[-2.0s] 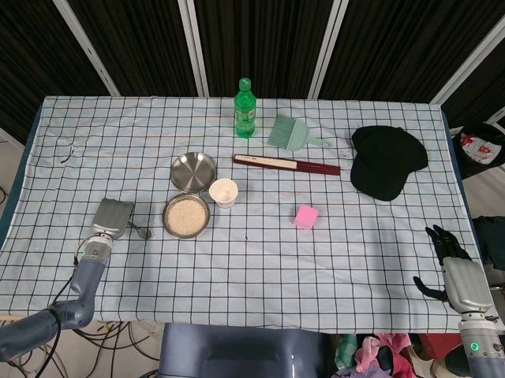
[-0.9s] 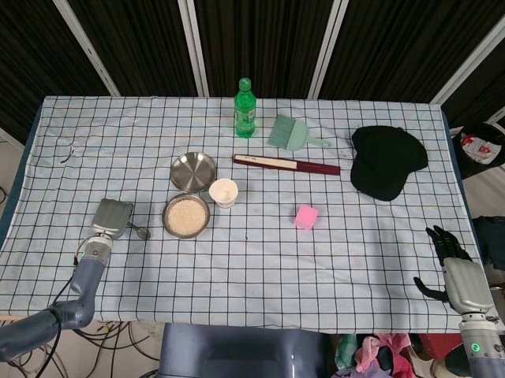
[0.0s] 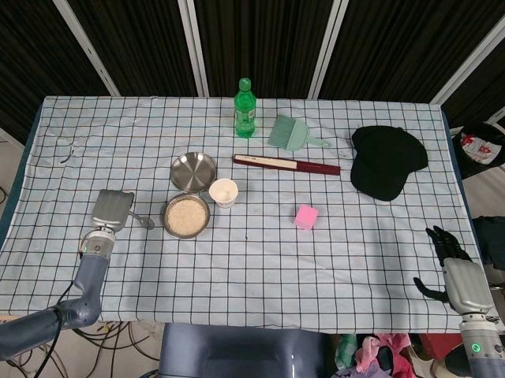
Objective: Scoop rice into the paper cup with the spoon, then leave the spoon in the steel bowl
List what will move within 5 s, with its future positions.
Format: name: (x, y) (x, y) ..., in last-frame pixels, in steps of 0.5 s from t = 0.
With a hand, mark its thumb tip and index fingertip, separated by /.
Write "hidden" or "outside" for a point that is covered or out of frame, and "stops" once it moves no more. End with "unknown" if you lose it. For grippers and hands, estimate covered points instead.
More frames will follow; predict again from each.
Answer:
metal spoon: (133, 215) (135, 205) (145, 198) (160, 195) (174, 196) (182, 199) (186, 199) (188, 197) (189, 198) (187, 202) (177, 204)
left robot hand: (128, 209)/(123, 205) (130, 197)/(126, 193) (141, 189)/(139, 184) (158, 184)/(157, 177) (172, 185)/(172, 177) (179, 189)/(181, 182) (183, 193)/(187, 186) (186, 194)/(190, 188) (187, 199)/(192, 193) (185, 200)/(188, 193) (175, 199)/(175, 192)

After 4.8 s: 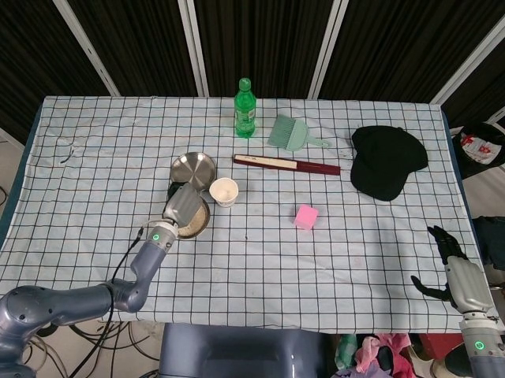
metal spoon: (179, 204) (174, 204) (171, 204) (172, 203) (174, 200) (181, 195) (192, 185) (203, 177) (212, 175) (218, 173) (222, 172)
left robot hand: (178, 199)/(178, 192) (171, 198)/(170, 192) (167, 197)/(166, 190) (168, 194)/(166, 188) (170, 191)/(168, 185) (176, 186)/(174, 180) (187, 176)/(185, 170) (198, 168)/(195, 162) (207, 165)/(206, 159) (214, 165)/(213, 159) (218, 167)/(219, 161)

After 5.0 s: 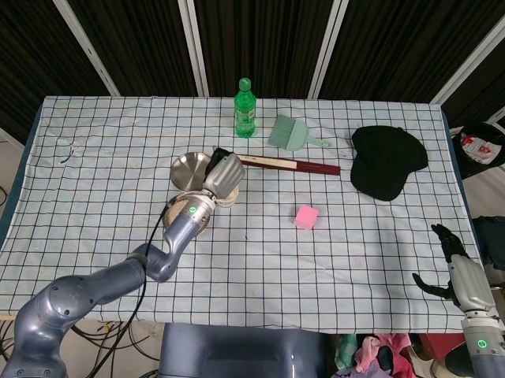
metal spoon: (222, 172) (226, 170) (232, 173) (233, 173) (223, 166) (179, 160) (144, 160) (153, 168) (171, 174) (179, 176) (182, 176)
left robot hand: (218, 167)/(219, 161) (223, 171)/(228, 165) (229, 175)/(235, 171) (230, 175)/(237, 171) (219, 167)/(224, 162) (177, 156)/(175, 151) (143, 154)/(138, 149) (152, 161)/(147, 156) (170, 167)/(166, 162) (178, 169)/(174, 165) (180, 170)/(177, 165)

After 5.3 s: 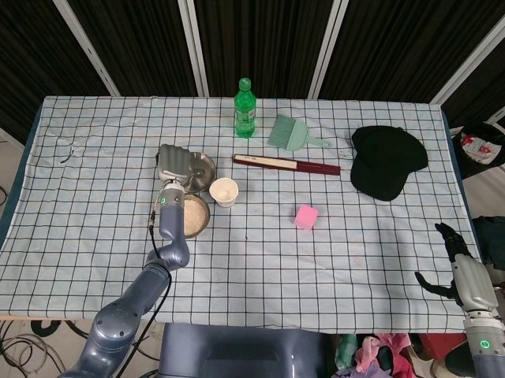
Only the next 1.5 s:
left robot hand: (181, 170)/(178, 165) (181, 167)/(179, 159) (178, 161)/(178, 128) (150, 201)/(153, 146)

